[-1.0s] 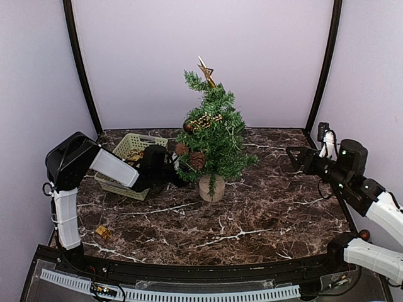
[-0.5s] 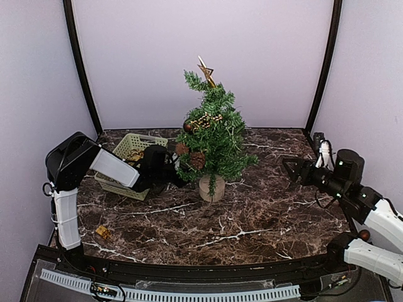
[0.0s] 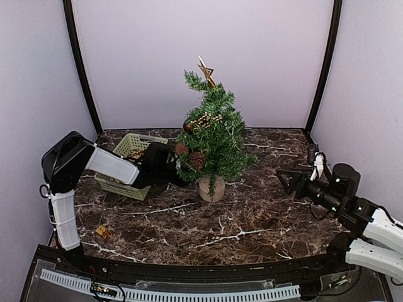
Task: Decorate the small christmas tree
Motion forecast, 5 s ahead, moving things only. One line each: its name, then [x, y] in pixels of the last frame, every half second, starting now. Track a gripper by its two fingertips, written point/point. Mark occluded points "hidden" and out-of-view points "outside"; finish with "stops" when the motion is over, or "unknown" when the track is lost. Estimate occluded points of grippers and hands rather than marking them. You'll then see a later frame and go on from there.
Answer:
small clear battery box of string lights: [190, 181] [193, 181] [191, 175] [193, 183] [196, 186] [197, 185] stops
left gripper: [190, 184]/[192, 178] [193, 182]/[195, 177] [192, 177]/[193, 171] [194, 185]/[196, 179] [196, 186]/[199, 181] [197, 185]/[201, 180] stops
right gripper: [276, 173]/[278, 171] [257, 182]/[259, 179] [237, 195]/[238, 192] [217, 194]/[219, 192] [209, 195]/[212, 193] [210, 195]/[214, 193] [206, 193]/[217, 189] [200, 189]/[213, 186] [198, 188]/[206, 187] stops

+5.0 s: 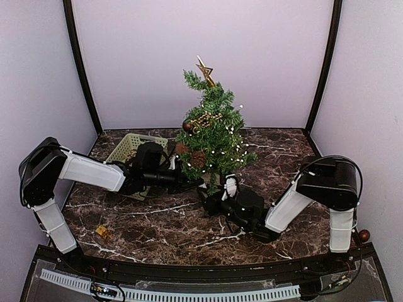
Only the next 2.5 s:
small clear battery box of string lights: [200, 184] [197, 182] [193, 181] stops
left gripper: [200, 186]/[203, 181] [199, 185]/[203, 180] [189, 182]/[189, 176] [164, 178]/[162, 170] [135, 174]/[134, 163] [106, 169]/[106, 156]
right gripper: [197, 189]/[205, 187] [208, 194]/[213, 191] [225, 190]/[228, 187] [252, 183]/[255, 177] [284, 175]/[288, 166] [317, 167]/[322, 154]

